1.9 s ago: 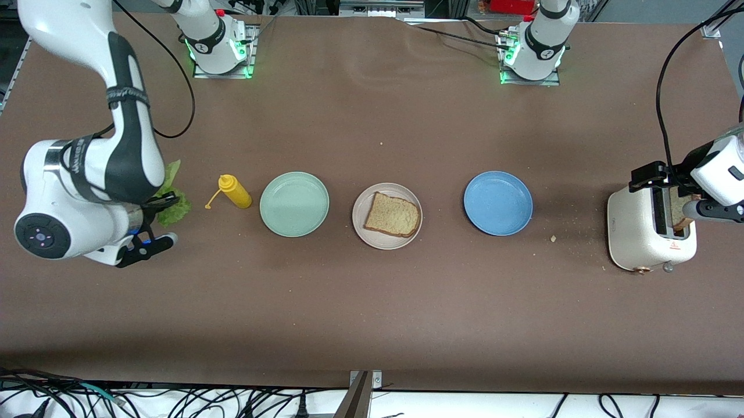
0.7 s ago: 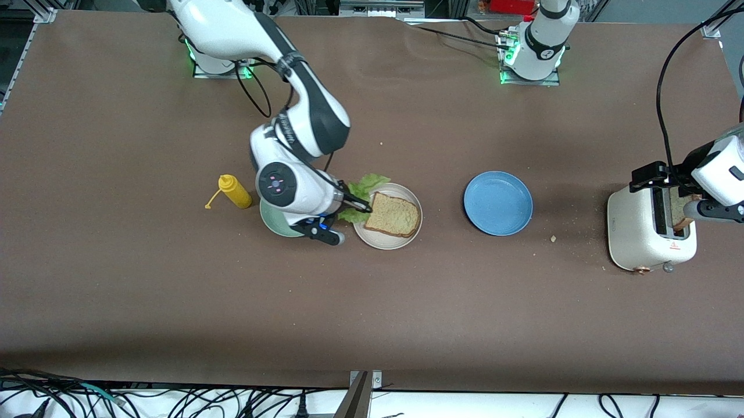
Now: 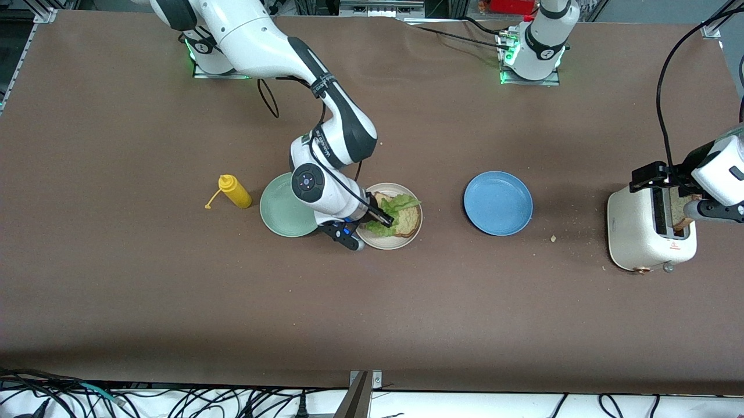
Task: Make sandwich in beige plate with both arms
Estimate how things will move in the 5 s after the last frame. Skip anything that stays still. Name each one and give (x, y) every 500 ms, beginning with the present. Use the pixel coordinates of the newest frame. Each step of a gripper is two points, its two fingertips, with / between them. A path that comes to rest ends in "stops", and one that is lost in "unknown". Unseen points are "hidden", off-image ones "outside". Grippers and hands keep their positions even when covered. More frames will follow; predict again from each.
robot's left gripper: (632, 187)/(677, 192) (632, 187)/(677, 192) (632, 187)/(678, 192) (632, 188)/(678, 192) (633, 189)/(678, 193) (633, 189)/(678, 194) (636, 190)/(681, 194) (674, 196)/(717, 201) (687, 202)/(726, 207) (677, 203)/(712, 207) (683, 205)/(692, 207)
robot's right gripper: (382, 216)/(386, 218) (377, 212)/(391, 220) (359, 212)/(385, 227) (294, 215)/(325, 230) (231, 228)/(266, 238) (142, 208)/(178, 214) (106, 192)/(148, 196) (97, 158)/(140, 162) (78, 156)/(119, 161) (58, 144)/(100, 152) (56, 142)/(98, 150)

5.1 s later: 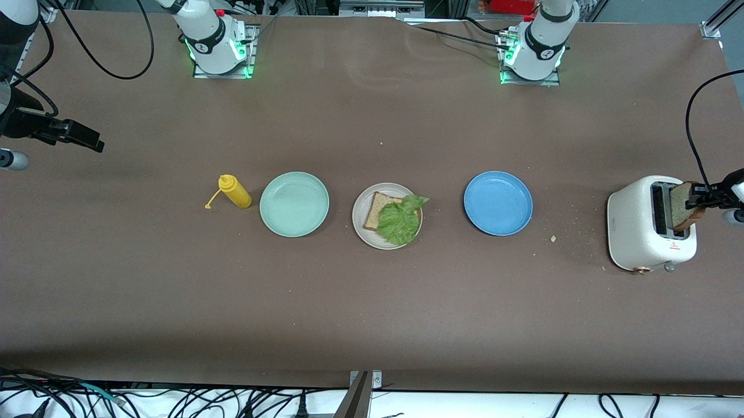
bread slice with brown crust: (686, 206) (689, 201) (631, 197) (540, 193) (468, 191) (428, 197) (404, 206) (391, 209) (389, 209) (392, 211) (395, 211)
robot's left gripper: (687, 206)/(692, 207) (701, 200)/(704, 201) (654, 188)/(657, 190) (544, 193)/(546, 194) (475, 186)/(477, 187) (432, 197)/(434, 198) (408, 208)/(410, 208) (395, 209)/(397, 210) (397, 211)/(399, 211) (398, 213)/(411, 215) (411, 223)/(429, 225)
robot's right gripper: (57, 141)/(99, 148) (62, 142)/(103, 148) (60, 144)/(102, 150) (70, 147)/(113, 151) (72, 149)/(114, 153) stops

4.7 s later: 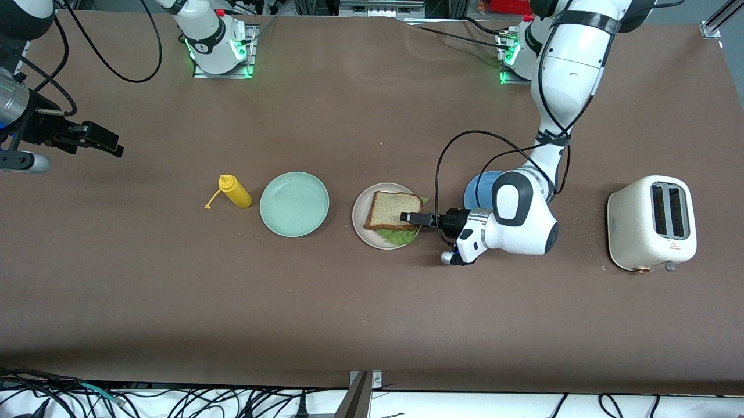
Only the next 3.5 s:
robot's left gripper: (400, 216)/(418, 218) (427, 230)/(446, 232) (489, 236)/(513, 239) (562, 226)/(593, 230) (602, 201)/(641, 205) (635, 171)/(684, 174) (648, 142)/(700, 145) (635, 157)/(682, 161)

